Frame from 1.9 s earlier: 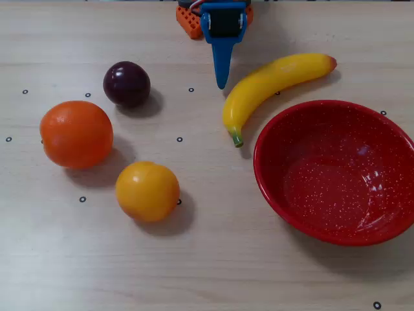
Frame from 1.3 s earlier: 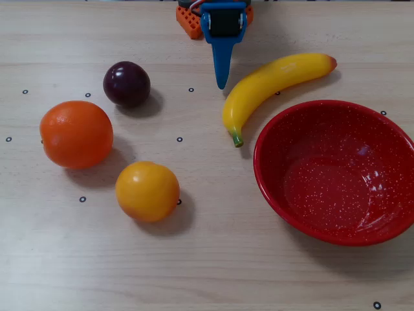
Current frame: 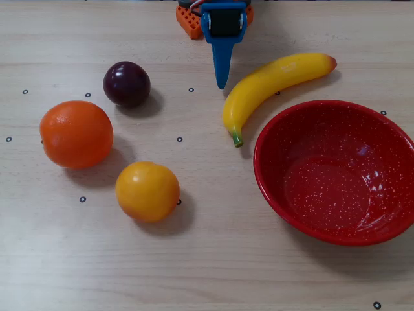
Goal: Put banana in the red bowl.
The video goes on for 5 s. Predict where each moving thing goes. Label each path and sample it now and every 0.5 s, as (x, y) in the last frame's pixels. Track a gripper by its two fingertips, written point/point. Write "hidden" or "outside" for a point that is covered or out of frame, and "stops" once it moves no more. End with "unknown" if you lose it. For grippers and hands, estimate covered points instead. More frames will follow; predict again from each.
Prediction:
blue robot gripper: (221, 87)/(221, 88) (221, 88)/(222, 89) (222, 88)/(222, 89) (223, 88)/(224, 89) (225, 87)/(226, 88) (223, 60)/(226, 60) (223, 47)/(228, 48) (231, 47)/(250, 56) (239, 47)/(272, 64) (245, 49)/(291, 74) (244, 62)/(295, 93)

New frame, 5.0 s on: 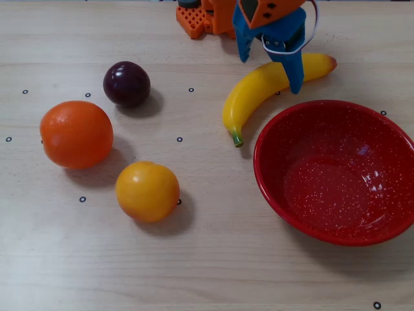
yellow banana: (269, 86) (269, 86) (269, 86) (269, 86) (269, 86) (269, 86) (269, 86) (268, 85) (264, 82) (259, 80) (253, 78)
blue robot gripper: (244, 62)/(295, 93) (241, 66)/(291, 100) (241, 76)/(289, 108) (240, 79)/(285, 110) (238, 81)/(278, 111) (237, 82)/(275, 112) (242, 79)/(283, 108) (249, 75)/(283, 98) (246, 72)/(277, 95) (242, 70)/(270, 91) (237, 67)/(264, 90)

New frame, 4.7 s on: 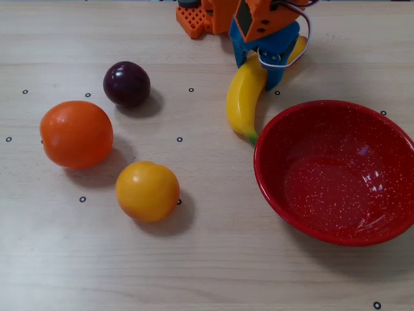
yellow banana: (257, 78) (250, 78) (243, 78) (238, 67) (243, 48) (299, 39) (331, 83) (347, 133) (344, 167) (338, 166) (334, 158)
blue robot gripper: (241, 69)/(268, 90) (234, 67)/(262, 90) (228, 64)/(255, 89) (221, 54)/(251, 82) (219, 36)/(256, 67) (267, 30)/(315, 58) (299, 77)/(350, 101) (318, 125)/(368, 148) (314, 157)/(365, 174) (307, 165)/(365, 175) (304, 168)/(372, 172)

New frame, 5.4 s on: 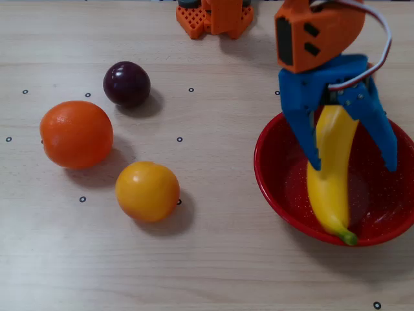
blue robot gripper: (318, 170)/(393, 171) (314, 168)/(322, 167) (295, 115)/(301, 115) (252, 84)/(256, 84) (235, 83)/(237, 83) (225, 87)/(226, 88) (217, 91)/(217, 92) (215, 90)/(216, 91) (218, 88)/(218, 89) stops

